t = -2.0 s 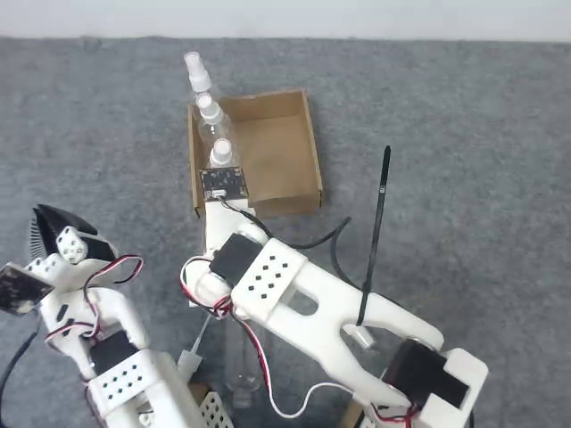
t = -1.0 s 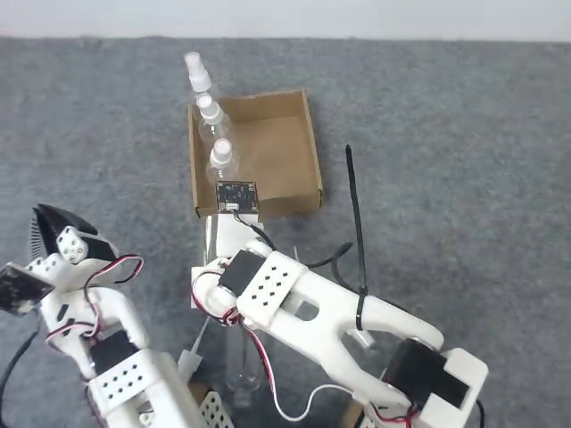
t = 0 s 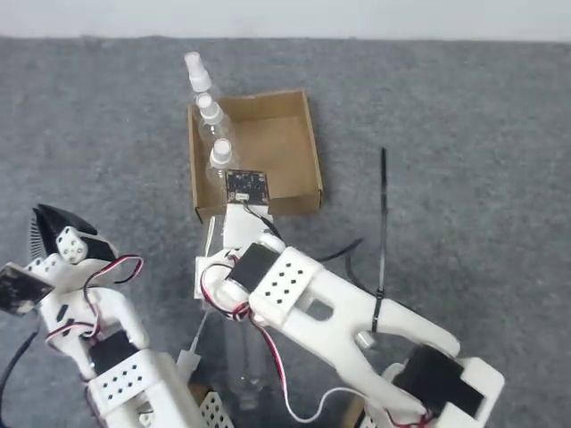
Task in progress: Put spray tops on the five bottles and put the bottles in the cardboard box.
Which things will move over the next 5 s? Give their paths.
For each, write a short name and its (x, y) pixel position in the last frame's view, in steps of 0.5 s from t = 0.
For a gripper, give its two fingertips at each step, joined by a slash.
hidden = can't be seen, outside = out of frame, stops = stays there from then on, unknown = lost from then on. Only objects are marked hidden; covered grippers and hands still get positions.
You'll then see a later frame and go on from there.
clear plastic bottle: (244, 359) (244, 359) (244, 359) (244, 359) (250, 352) (265, 334) (294, 303) (326, 269) (359, 235) (378, 226) (384, 237)
right gripper: (226, 319)/(260, 320) (227, 326)/(260, 321) (227, 333)/(259, 328) (227, 340)/(258, 334) (234, 336)/(265, 331) (251, 315)/(282, 315) (286, 283)/(313, 291) (327, 247)/(348, 264) (367, 211)/(383, 237) (391, 206)/(401, 235) (390, 208)/(405, 240)

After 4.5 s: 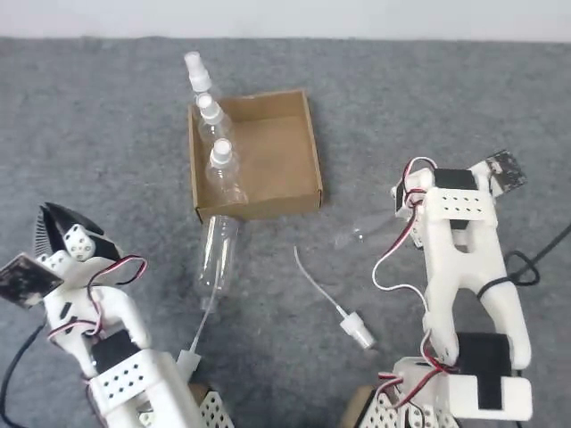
clear plastic bottle: (378, 226) (384, 237) (389, 247) stops
right gripper: (391, 206)/(401, 235) (390, 208)/(405, 240) (390, 210)/(409, 246) (393, 210)/(416, 241) (401, 210)/(430, 231) (406, 217)/(437, 229) (410, 224)/(445, 228) (404, 237)/(437, 229) (393, 254)/(419, 233) (386, 265)/(406, 235) (386, 270)/(398, 236)

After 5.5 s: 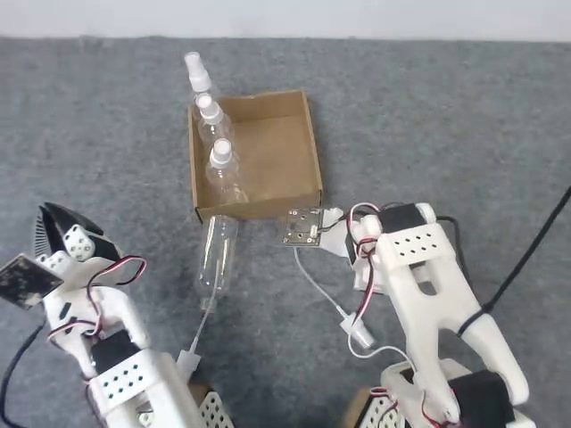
right gripper: (387, 281)/(392, 244) (392, 285)/(397, 250) (394, 282)/(399, 247) (406, 281)/(408, 246) (414, 279)/(417, 245) (406, 278)/(418, 248) (395, 277)/(416, 252) (386, 274)/(417, 255) (384, 268)/(417, 254) (386, 262)/(415, 242) (390, 265)/(412, 238)

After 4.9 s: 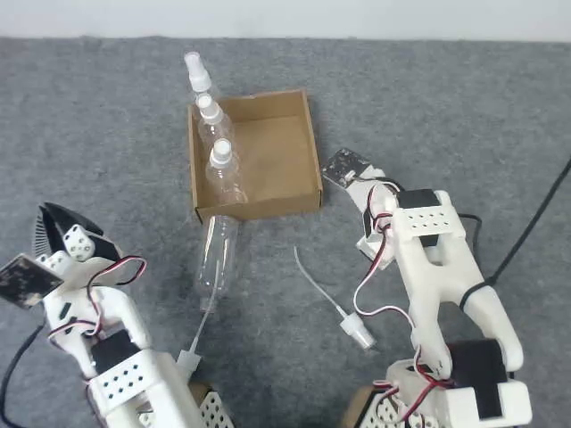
clear plastic bottle: hidden hidden hidden (406, 260) (406, 264) (407, 269) (403, 271) (398, 274) (392, 276) (389, 278) hidden
left gripper: (39, 207)/(45, 202) (39, 207)/(45, 202) (39, 207)/(45, 202) (39, 207)/(45, 202) (39, 207)/(45, 202) (39, 207)/(45, 202) (39, 207)/(45, 202) (39, 207)/(45, 202) (39, 207)/(45, 202) (40, 207)/(48, 201) (42, 209)/(55, 198)
right gripper: (390, 265)/(412, 238) (393, 267)/(410, 236) (396, 273)/(411, 242) (402, 279)/(418, 250) (401, 284)/(418, 254) (401, 285)/(418, 259) (390, 274)/(414, 254) (381, 268)/(409, 254) (374, 266)/(403, 256) (376, 268)/(407, 261) (393, 274)/(424, 271)

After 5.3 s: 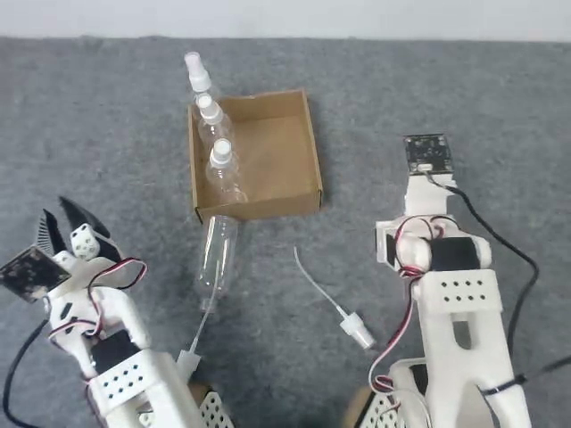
white spray top with tube: (195, 342) (195, 342) (195, 342) (195, 342) (195, 342) (195, 342) (195, 342) (188, 340) (178, 337) (170, 331) (162, 325)
left gripper: (44, 210)/(60, 196) (57, 217)/(80, 199) (84, 217)/(115, 201) (124, 230)/(158, 226) (165, 251)/(197, 258) (176, 275)/(205, 291) (178, 299)/(204, 316) (176, 308)/(198, 324) (173, 315)/(191, 328) (162, 317)/(177, 331) (150, 320)/(163, 333)
right gripper: (403, 278)/(434, 276) (413, 276)/(444, 276) (418, 276)/(449, 278) stops

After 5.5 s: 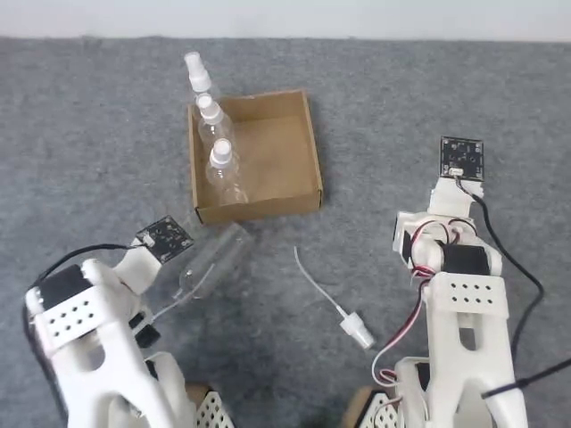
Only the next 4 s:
white spray top with tube: (153, 318) (152, 318) (150, 317) (151, 297) (152, 277) stops
left gripper: (139, 323)/(149, 336) (126, 328)/(135, 340) (112, 332)/(121, 344) (105, 312)/(116, 325) (96, 290)/(112, 299) (84, 291)/(107, 291) (94, 290)/(126, 283) (109, 279)/(142, 265) (118, 285)/(147, 267)

